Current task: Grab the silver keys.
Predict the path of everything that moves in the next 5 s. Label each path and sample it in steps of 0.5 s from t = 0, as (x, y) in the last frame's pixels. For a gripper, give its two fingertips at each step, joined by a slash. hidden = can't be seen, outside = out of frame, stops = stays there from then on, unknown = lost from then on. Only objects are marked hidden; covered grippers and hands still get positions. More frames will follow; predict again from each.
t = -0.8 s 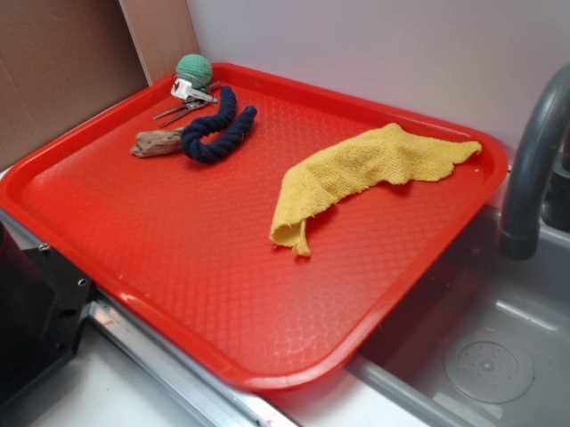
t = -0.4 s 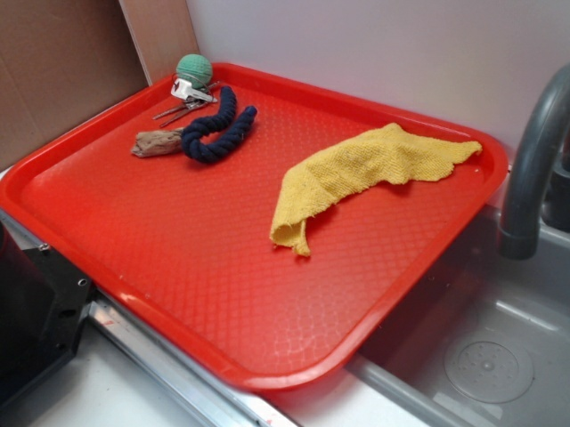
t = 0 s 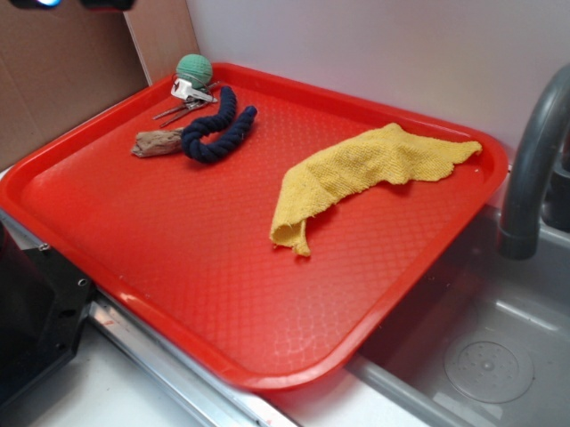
silver keys: (188, 99) (188, 99) (188, 99) (188, 99) (188, 99) (188, 99) (188, 99) (188, 99) (188, 99) (188, 98) (177, 83)
robot's right gripper: (49, 8)/(110, 10) (111, 59)/(169, 30) (109, 59)/(166, 28) (128, 71)/(181, 38) (173, 95)/(221, 59) (182, 105)/(229, 71) (174, 108)/(221, 76) (170, 107)/(214, 75) (177, 106)/(215, 79) (187, 100)/(206, 87) (187, 100)/(201, 92)

